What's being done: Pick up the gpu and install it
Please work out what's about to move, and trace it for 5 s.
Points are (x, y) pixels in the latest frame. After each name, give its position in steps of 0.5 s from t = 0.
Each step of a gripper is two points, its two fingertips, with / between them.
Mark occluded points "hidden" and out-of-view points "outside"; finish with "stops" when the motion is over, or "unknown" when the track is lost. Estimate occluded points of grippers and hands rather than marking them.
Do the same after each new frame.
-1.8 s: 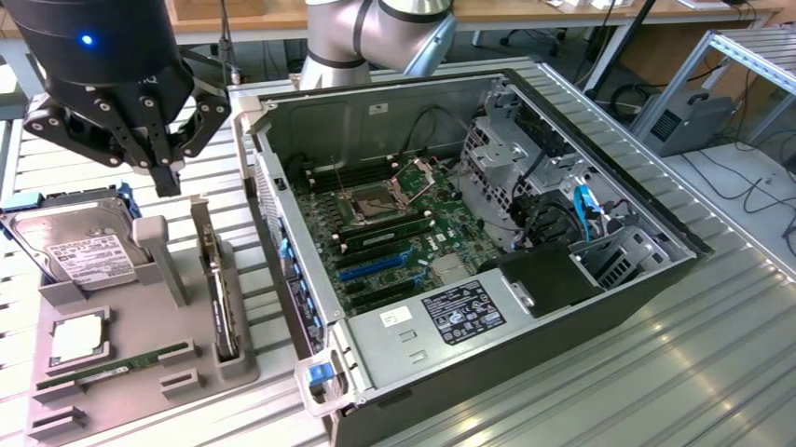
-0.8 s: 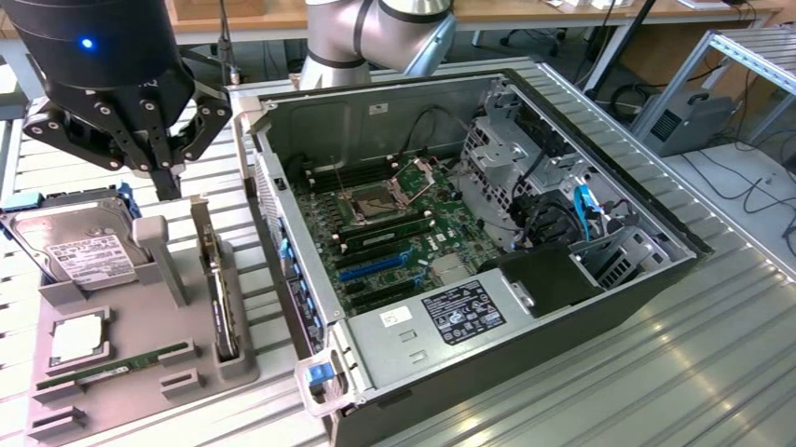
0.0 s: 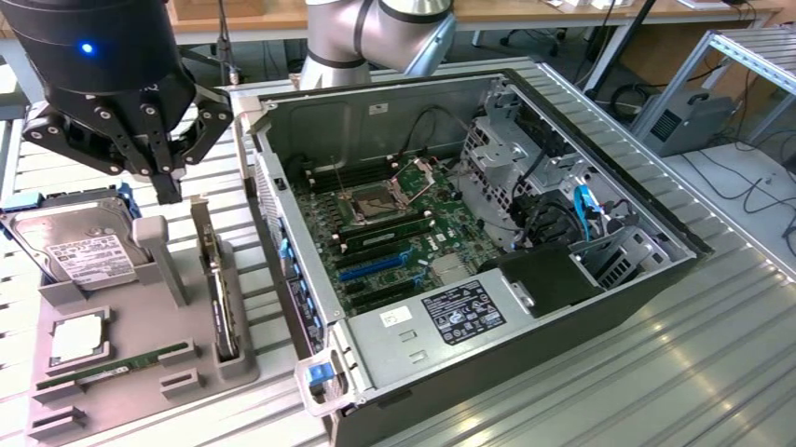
gripper: (172, 198)/(172, 198) (174, 207)/(173, 207) (175, 210)/(174, 210) (175, 211)/(174, 211) (175, 213)/(174, 213) (175, 215)/(175, 215) (176, 217)/(175, 217) (176, 219)/(175, 220) (177, 222)/(176, 222) stops

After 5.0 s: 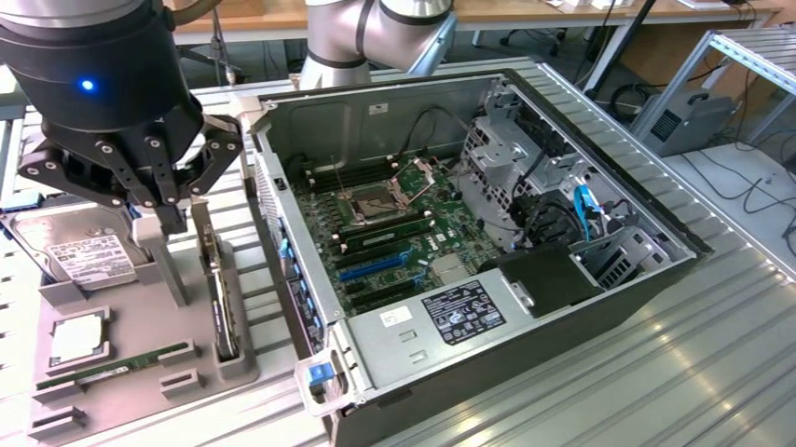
gripper: (177, 226)/(176, 226) (178, 227)/(177, 228) (178, 227)/(177, 228) (178, 227)/(177, 228) (189, 226)/(165, 230) (203, 222)/(150, 231) (203, 222)/(150, 231) (203, 224)/(151, 233) (204, 226)/(152, 236) stops

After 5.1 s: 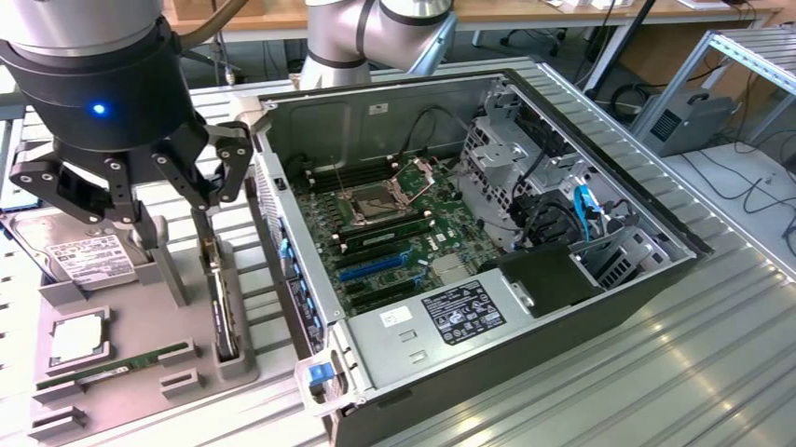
gripper: (206, 232)/(155, 241) (207, 235)/(157, 244) (208, 238)/(158, 247) (210, 242)/(161, 252) (212, 246)/(163, 255) (213, 249)/(165, 259) (214, 252)/(166, 262) (215, 255)/(168, 265) (216, 258)/(169, 267) stops

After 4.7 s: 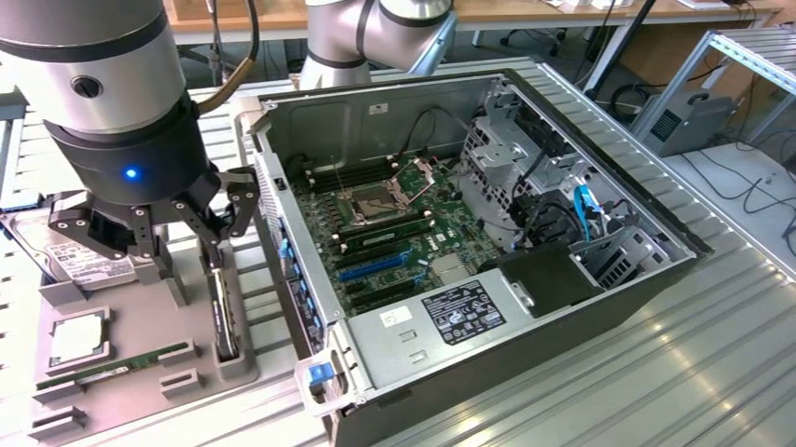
gripper: (217, 262)/(171, 271) (218, 264)/(172, 274) (218, 265)/(173, 275) (219, 268)/(174, 277) (220, 270)/(176, 280) (221, 273)/(177, 283) stops

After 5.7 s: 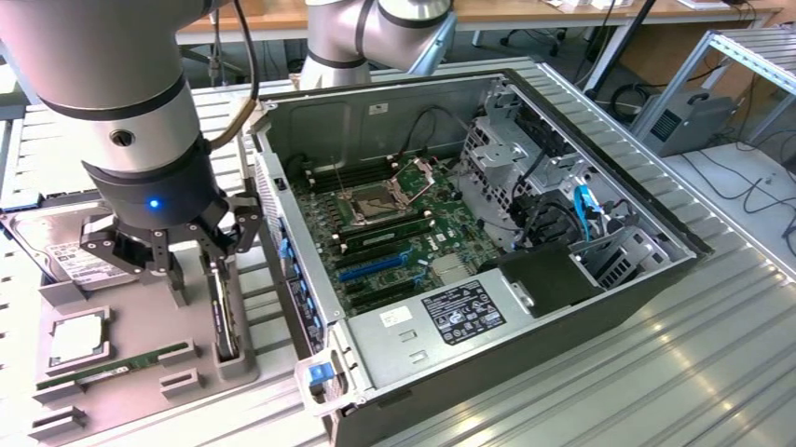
gripper: (224, 274)/(183, 283) (226, 274)/(185, 283) (229, 275)/(188, 284) (229, 275)/(189, 284) (229, 274)/(190, 282) (230, 274)/(191, 283) (231, 275)/(192, 284) (232, 277)/(194, 285) (234, 279)/(196, 287) stops

